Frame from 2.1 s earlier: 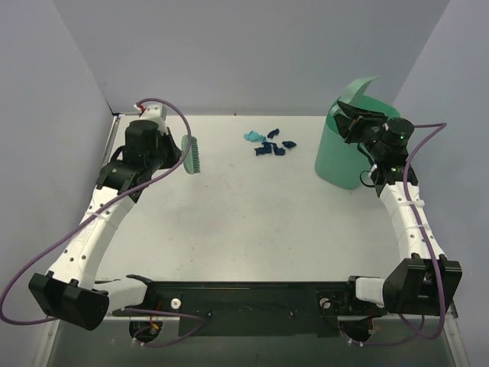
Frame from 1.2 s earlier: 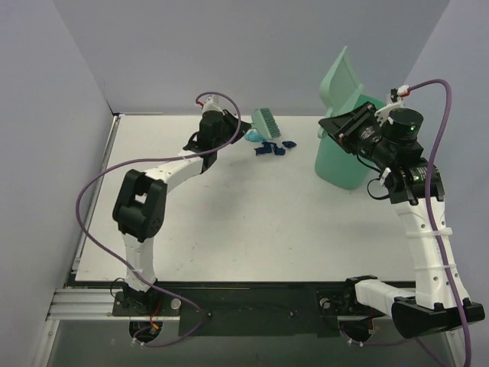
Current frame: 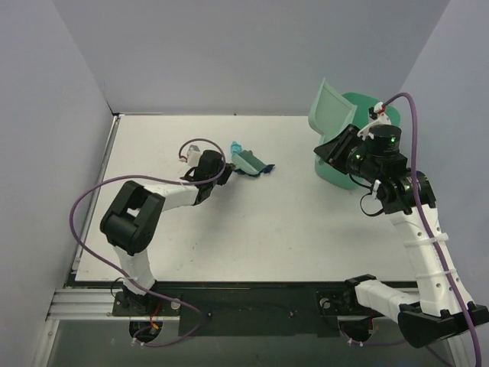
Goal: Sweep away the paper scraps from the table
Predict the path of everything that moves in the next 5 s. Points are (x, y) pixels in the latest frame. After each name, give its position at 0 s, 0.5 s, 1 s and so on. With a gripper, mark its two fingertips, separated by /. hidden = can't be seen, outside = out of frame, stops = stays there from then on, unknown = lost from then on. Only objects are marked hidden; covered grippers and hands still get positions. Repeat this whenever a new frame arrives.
green hand brush: (244, 163) (219, 184) (197, 155) (188, 158) (206, 170) (213, 178) (216, 187) (215, 185) (214, 167) (184, 141) (187, 157)
green dustpan: (331, 115) (299, 136) (270, 188) (254, 226) (242, 222) (232, 214) (230, 209) (232, 208) (235, 203) (244, 181) (270, 145)
light blue paper scrap: (236, 149) (210, 173) (209, 177) (209, 177) (211, 180) (214, 192) (222, 197) (226, 198) (230, 195) (240, 173) (270, 133)
dark blue paper scrap: hidden hidden (222, 182) (222, 182) (222, 184) (223, 197) (226, 201) (228, 203) (230, 199) (235, 183) (264, 138)
large dark blue paper scrap: (241, 170) (213, 196) (213, 194) (213, 194) (213, 195) (215, 202) (219, 207) (221, 205) (222, 202) (228, 186) (259, 137)
dark blue paper scrap: (254, 173) (226, 201) (225, 201) (225, 201) (225, 202) (226, 210) (229, 214) (231, 213) (232, 209) (237, 193) (264, 147)
dark blue paper scrap: (268, 168) (240, 199) (238, 200) (238, 200) (238, 200) hidden hidden hidden hidden (242, 198) (267, 155)
robot's left gripper: (232, 168)/(233, 166) (205, 188)/(206, 186) (183, 155)/(186, 155) (184, 152)/(186, 153) (205, 162)/(207, 163) (212, 171)/(214, 172) (215, 179)/(217, 180) (210, 177)/(212, 178) (206, 160)/(208, 160) (174, 137)/(177, 137) (177, 153)/(179, 153)
robot's right gripper: (317, 150)/(320, 152) (293, 170)/(297, 171) (280, 214)/(284, 214) (276, 243)/(279, 241) (264, 236)/(267, 234) (254, 229)/(257, 226) (250, 223)/(253, 221) (253, 223)/(256, 221) (253, 221)/(257, 219) (260, 211)/(263, 208) (281, 175)/(285, 175)

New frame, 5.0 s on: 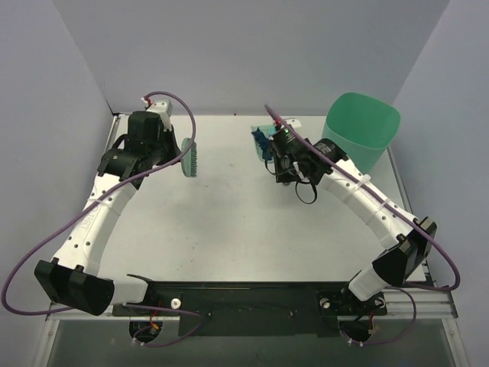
green hand brush: (187, 157) (192, 161) (195, 164) (196, 164) (196, 164) (196, 164) (182, 162) (171, 165) (180, 168) (215, 173) (230, 193)
green dustpan: (270, 145) (306, 120) (333, 101) (338, 98) (342, 94) (335, 95) (282, 132) (244, 182) (239, 199) stops
light blue paper scrap: (270, 133) (314, 116) (349, 107) hidden hidden hidden hidden hidden hidden hidden hidden
dark blue paper scrap: (264, 138) (310, 114) (349, 101) hidden hidden hidden hidden hidden hidden hidden hidden
large dark blue paper scrap: (259, 137) (303, 118) (339, 105) (344, 105) hidden hidden hidden hidden hidden hidden hidden
dark blue paper scrap: (264, 147) (304, 127) (337, 112) hidden hidden hidden hidden hidden hidden hidden hidden
dark blue paper scrap: (267, 154) (308, 132) (341, 114) hidden hidden hidden hidden hidden hidden hidden hidden
robot's left gripper: (177, 153)/(179, 152) (182, 158)/(184, 158) (184, 159)/(187, 159) (185, 160)/(187, 159) (185, 160)/(188, 159) (185, 160)/(187, 159) (173, 159)/(175, 159) (156, 164)/(159, 163) (167, 165)/(169, 164) (203, 172)/(204, 171) (203, 200)/(214, 190)
robot's right gripper: (280, 176)/(285, 175) (310, 146)/(314, 147) (322, 127)/(325, 130) (323, 115)/(323, 119) (329, 104)/(328, 109) (322, 111)/(322, 116) (274, 162)/(277, 163) (248, 215)/(251, 215) (238, 217)/(255, 213) (288, 180)/(309, 183) (295, 188)/(319, 191)

